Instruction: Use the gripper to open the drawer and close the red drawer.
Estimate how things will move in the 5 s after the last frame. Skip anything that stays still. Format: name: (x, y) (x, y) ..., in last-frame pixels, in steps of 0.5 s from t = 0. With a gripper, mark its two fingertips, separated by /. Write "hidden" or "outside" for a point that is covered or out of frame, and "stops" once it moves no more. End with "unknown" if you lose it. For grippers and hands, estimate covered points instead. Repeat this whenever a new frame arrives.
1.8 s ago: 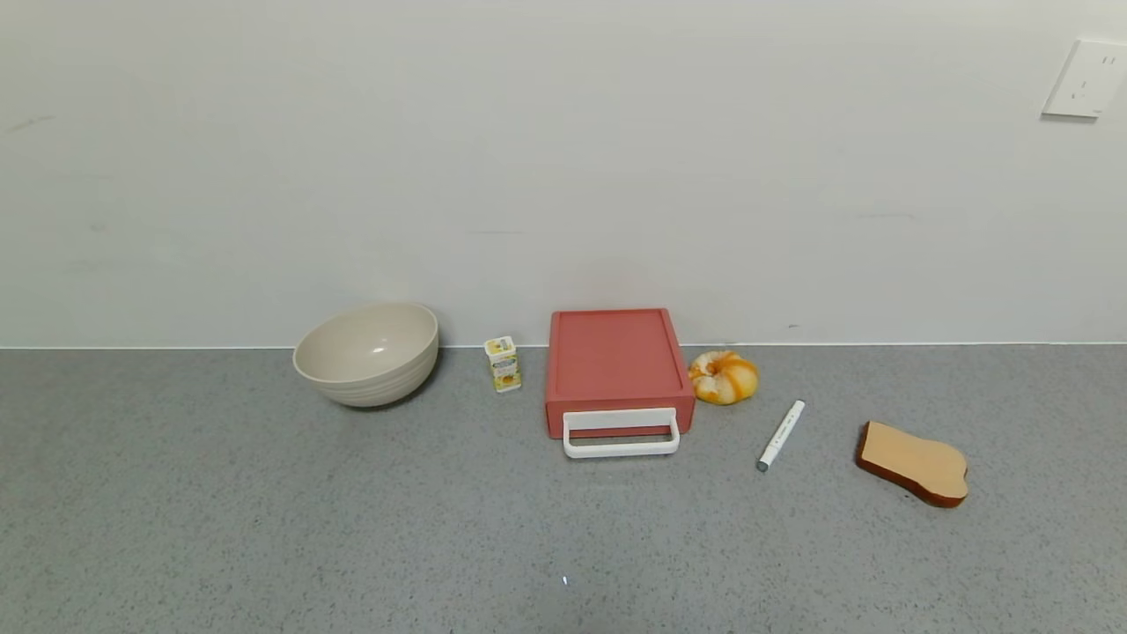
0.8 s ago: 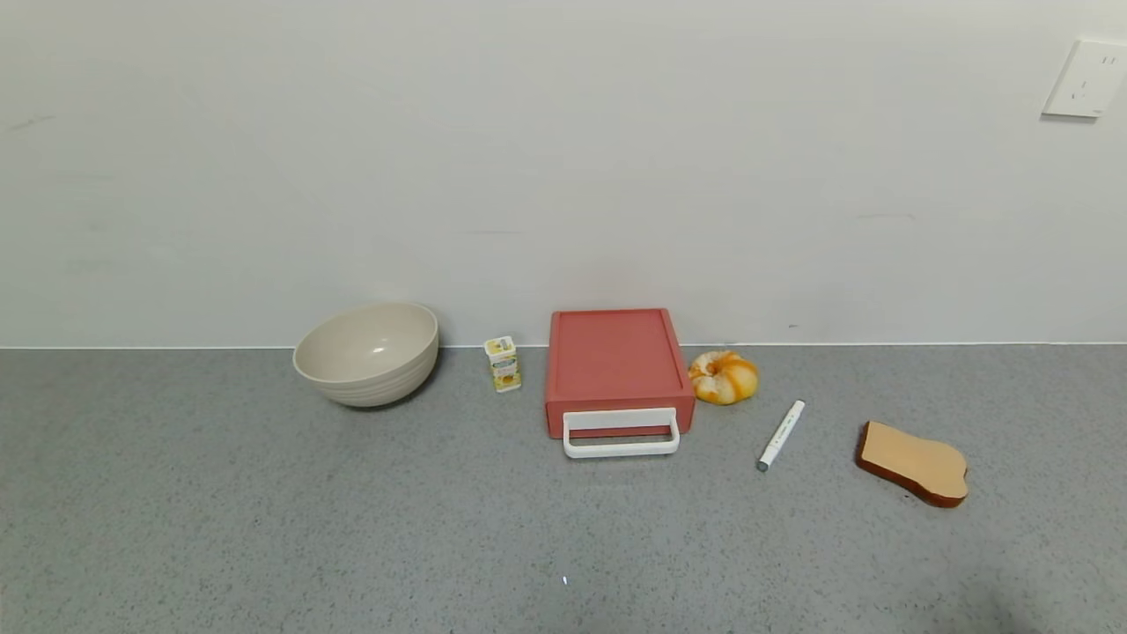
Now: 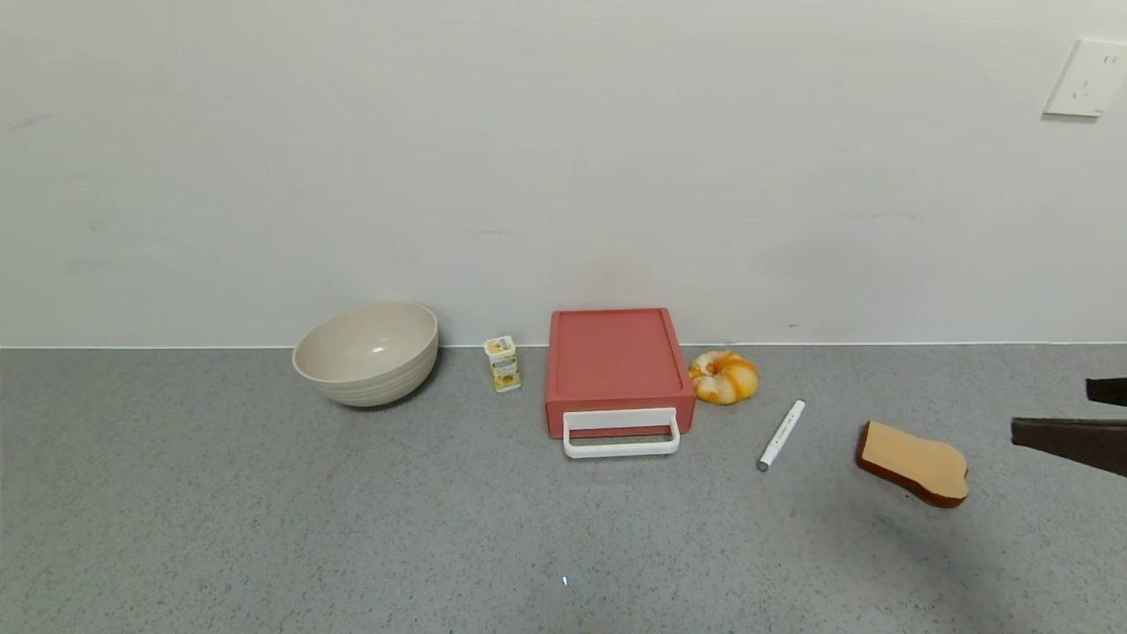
robot's right gripper: (1014, 429)/(1089, 394) (863, 412)/(935, 388) (811, 412)/(850, 400) (790, 394)/(795, 393) (710, 392)/(715, 392) (641, 417)/(646, 417) (606, 431)/(610, 430) (597, 436)/(601, 436) (593, 431)/(597, 430) (594, 434)/(598, 434) (594, 449)/(598, 448)

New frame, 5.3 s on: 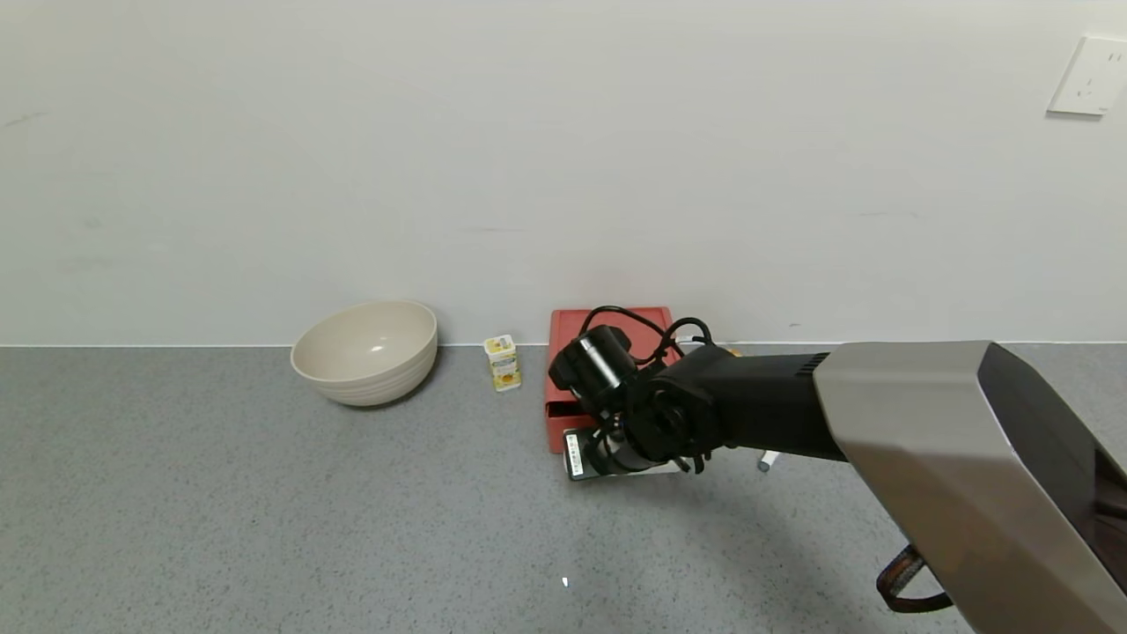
red drawer with white handle: (620, 402) (622, 420) (623, 441) (626, 455) (628, 468) (629, 482) stops
robot's right gripper: (597, 463)/(601, 462) (594, 489)/(598, 488) (594, 515)/(599, 514) (592, 535)/(597, 534) (592, 552)/(597, 551) (588, 571)/(593, 570) (589, 587)/(595, 586) (608, 524)/(614, 522) (672, 440)/(677, 439) (763, 401)/(767, 400) (789, 398)/(792, 398)

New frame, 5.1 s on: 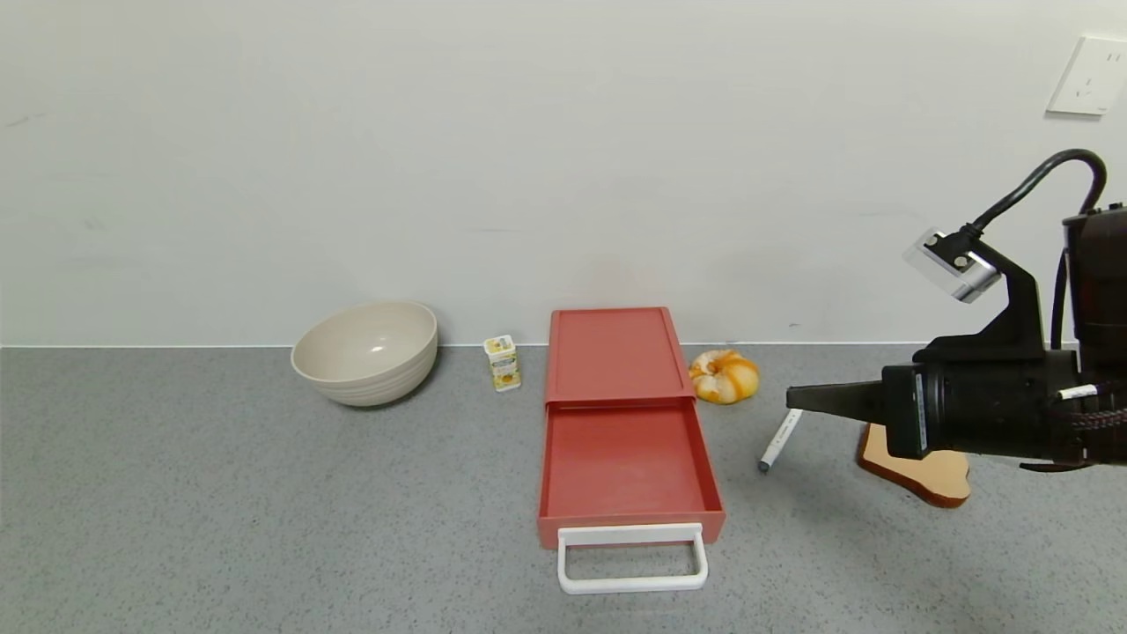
red drawer with white handle: (629, 486) (629, 486) (629, 486) (629, 486) (629, 486) (629, 486) (629, 486) (627, 484) (625, 467) (623, 444) (623, 419)
robot's right gripper: (789, 399)/(793, 398) (792, 423)/(795, 422) (750, 477)/(755, 477) (687, 540)/(693, 539) (660, 556)/(665, 555) (657, 564)/(662, 562) (650, 557)/(655, 556) (640, 541)/(645, 540) (631, 516)/(636, 515) (627, 488)/(632, 488) (621, 458)/(625, 457)

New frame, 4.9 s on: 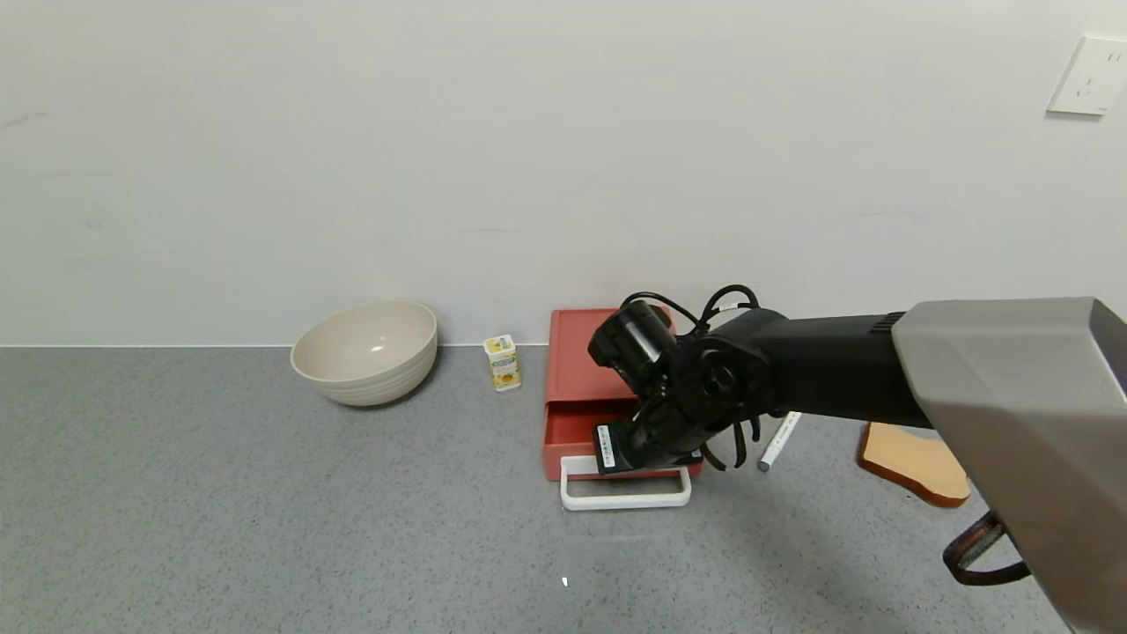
red drawer with white handle: (623, 424) (621, 404) (620, 391) stops
robot's right gripper: (622, 465)/(626, 465) (612, 440)/(616, 440) (612, 423)/(616, 423) (611, 417)/(615, 417) (623, 423)/(628, 422) (652, 410)/(673, 402) (696, 406)/(748, 383) (788, 402)/(849, 372) (952, 401)/(1021, 366) outside outside

